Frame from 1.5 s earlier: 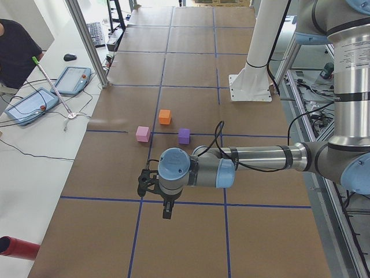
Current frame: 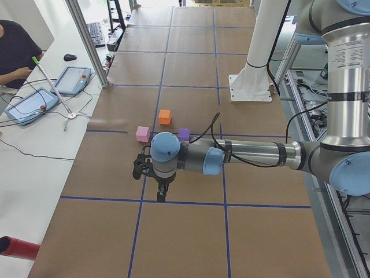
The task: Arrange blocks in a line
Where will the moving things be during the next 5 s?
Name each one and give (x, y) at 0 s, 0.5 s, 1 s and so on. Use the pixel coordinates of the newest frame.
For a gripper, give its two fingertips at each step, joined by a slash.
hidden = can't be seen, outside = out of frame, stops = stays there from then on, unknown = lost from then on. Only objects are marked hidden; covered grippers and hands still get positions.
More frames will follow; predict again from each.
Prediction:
robot's left gripper: (162, 197)/(167, 176) (157, 167)/(161, 149) (158, 135)/(162, 119) (162, 121)/(166, 108) (167, 120)/(171, 109) (165, 122)/(169, 111) (163, 122)/(166, 110) (162, 122)/(164, 111) (162, 122)/(164, 111) (163, 122)/(166, 111) (164, 124)/(166, 114)

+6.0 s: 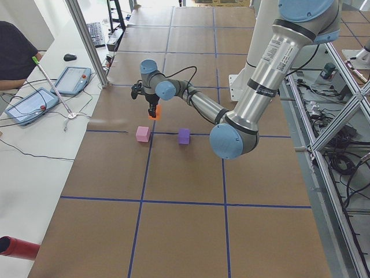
orange cube: (154, 112) (156, 123) (157, 129) (157, 134) (161, 135) stops
robot's left gripper: (154, 118)/(156, 110) (154, 128)/(157, 121) (156, 136)/(159, 128) (156, 139)/(158, 131) (159, 140)/(162, 132) stops

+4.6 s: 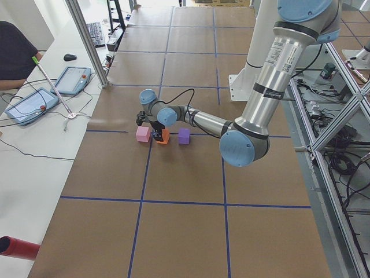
robot's left gripper: (162, 142)/(164, 134) (161, 142)/(164, 133) (160, 143)/(164, 131) (160, 141)/(164, 129) (159, 140)/(163, 128) (159, 138)/(163, 125) (155, 149)/(158, 135) (148, 171)/(152, 154) (153, 187)/(158, 168) (159, 193)/(163, 174) (159, 196)/(162, 176)

